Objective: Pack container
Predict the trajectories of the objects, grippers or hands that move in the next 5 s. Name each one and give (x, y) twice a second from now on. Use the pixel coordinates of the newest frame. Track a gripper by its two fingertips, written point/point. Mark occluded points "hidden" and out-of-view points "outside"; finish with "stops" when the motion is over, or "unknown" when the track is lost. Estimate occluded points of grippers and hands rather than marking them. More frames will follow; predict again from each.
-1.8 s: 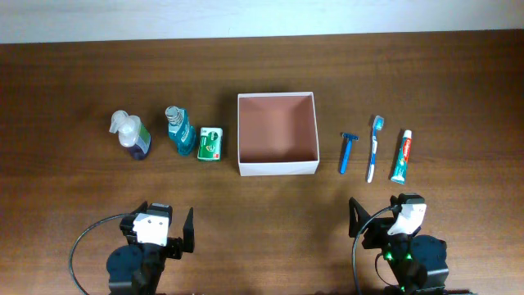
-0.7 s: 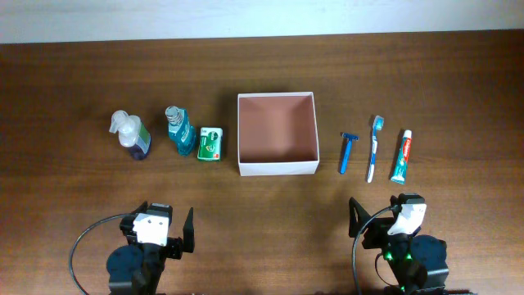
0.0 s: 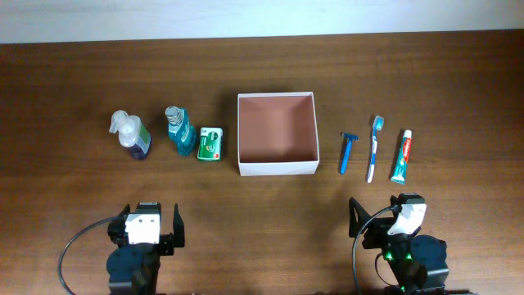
pump soap bottle: (132, 136) (132, 136) (132, 136) (132, 136) (132, 136) (132, 136) (131, 140) (121, 127) (178, 101) (268, 113) (293, 118)
robot's left gripper: (128, 208)/(173, 207) (139, 204)/(181, 202) (93, 188)/(146, 174) (83, 105)/(132, 98) (93, 118)/(135, 113) (107, 124)/(138, 121) (116, 128)/(132, 127) (111, 129)/(127, 127) (151, 78)/(171, 80) (274, 91)/(288, 99) (287, 98)/(309, 113)

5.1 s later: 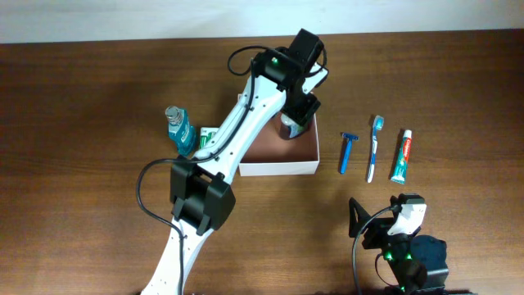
teal mouthwash bottle: (181, 131) (181, 131) (181, 131) (181, 132) (188, 134) (218, 125) (247, 117) (271, 110) stops
robot's left gripper: (283, 101)/(306, 117) (218, 57)/(255, 73) (147, 99)/(185, 103) (169, 127)/(195, 131) (173, 122)/(186, 124) (229, 91)/(244, 96) (261, 108)/(274, 113) (236, 98)/(269, 110) (170, 104)/(210, 113) (185, 136)/(217, 139) (200, 150)/(223, 153)

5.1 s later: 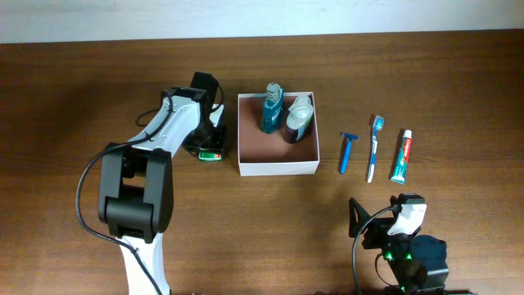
green soap box: (210, 143) (227, 127) (243, 110) (260, 137) stops
blue razor: (347, 152) (347, 152) (347, 152) (347, 152) (347, 152) (347, 152) (347, 152) (347, 152) (347, 152) (348, 142) (340, 129)
robot's left gripper: (204, 151)/(220, 152) (194, 123)/(212, 123) (233, 113)/(252, 113) (232, 123)/(259, 122) (144, 111)/(182, 105) (116, 110)/(167, 100) stops
robot's right gripper: (351, 201)/(387, 199) (351, 201)/(387, 199) (351, 201)/(387, 199) (351, 201)/(387, 199) (351, 201)/(387, 199) (349, 196)/(382, 193) (358, 161)/(399, 167) (337, 128)/(365, 136) (336, 147)/(350, 152) (353, 158)/(353, 158) (302, 131)/(302, 131)

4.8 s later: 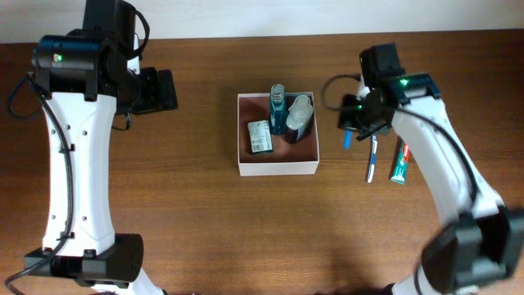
blue razor: (350, 127) (324, 132) (299, 137) (279, 141) stops
blue and white toothbrush: (374, 148) (374, 148) (374, 148) (374, 148) (373, 147) (371, 147) (368, 145) (312, 140) (273, 142) stops
robot's right gripper: (342, 123)/(343, 123) (272, 133)/(272, 133) (275, 137)/(281, 126) (355, 96)/(381, 95) (361, 135)/(377, 140) (364, 150)/(370, 151) (365, 136)/(365, 136) (272, 128)/(272, 128) (274, 142)/(276, 134) (301, 126)/(317, 111) (384, 129)/(404, 135)

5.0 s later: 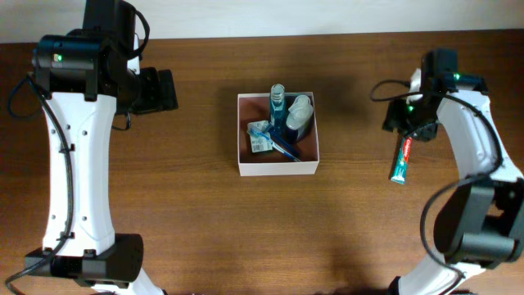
toothpaste tube: (402, 157) (403, 157) (402, 158) (400, 161) (340, 128) (283, 134) hidden hidden hidden hidden hidden
robot's right gripper: (384, 129)/(404, 135) (397, 157)/(407, 162) (394, 157)/(400, 160) (394, 161)/(394, 161) (318, 131)/(318, 131) (280, 138)/(283, 132) (276, 144)/(303, 114) (323, 116)/(368, 87) (425, 112)/(488, 103) (382, 185)/(432, 173) (355, 214)/(394, 203)

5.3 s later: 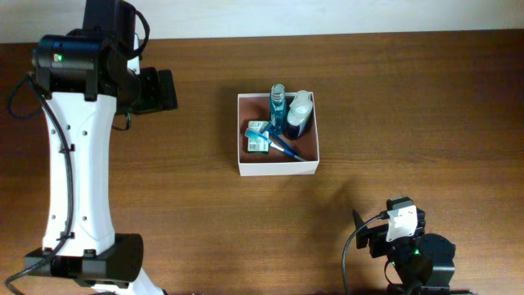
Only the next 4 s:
robot's left gripper: (116, 110)/(167, 100) (116, 110)/(167, 100) (125, 110)/(177, 103) (103, 112)/(161, 108) (123, 197)/(170, 194) (135, 207)/(178, 204) stops

